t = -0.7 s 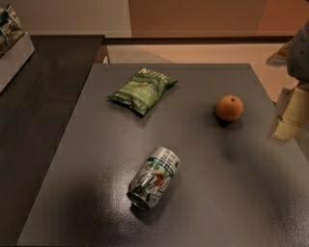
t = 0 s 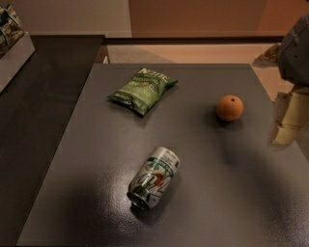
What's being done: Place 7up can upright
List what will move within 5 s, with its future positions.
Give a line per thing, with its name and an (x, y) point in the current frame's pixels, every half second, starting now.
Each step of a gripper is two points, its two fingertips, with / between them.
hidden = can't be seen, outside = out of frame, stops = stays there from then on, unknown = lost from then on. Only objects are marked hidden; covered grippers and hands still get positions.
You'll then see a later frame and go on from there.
silver and green 7up can: (154, 178) (154, 178) (154, 178) (154, 178) (154, 178) (154, 178) (153, 178) (152, 179) (152, 180) (144, 172) (131, 156)
robot gripper with beige fingers: (253, 64)/(274, 146) (212, 84)/(258, 169) (171, 104)/(242, 192) (138, 128)/(216, 199) (117, 143)/(197, 203) (116, 149)/(194, 202) (121, 156)/(187, 200) (128, 164)/(177, 197) (135, 172)/(168, 194) (129, 163)/(160, 188) (118, 144)/(146, 172)

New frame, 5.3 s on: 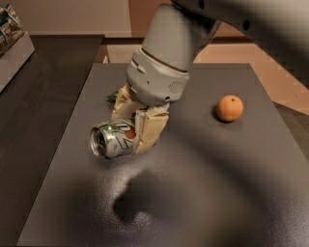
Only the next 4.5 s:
silver and green 7up can: (124, 138) (125, 118) (134, 109) (142, 118) (150, 126) (155, 133) (154, 136) stops
robot gripper with beige fingers: (113, 124)/(137, 153) (117, 104)/(134, 138) (129, 95)/(137, 129) (139, 102)/(146, 138) (149, 109)/(155, 147) (155, 115)/(160, 153) (155, 119)/(158, 156) (154, 121)/(154, 155) (155, 121)/(152, 153) (156, 121)/(153, 152)

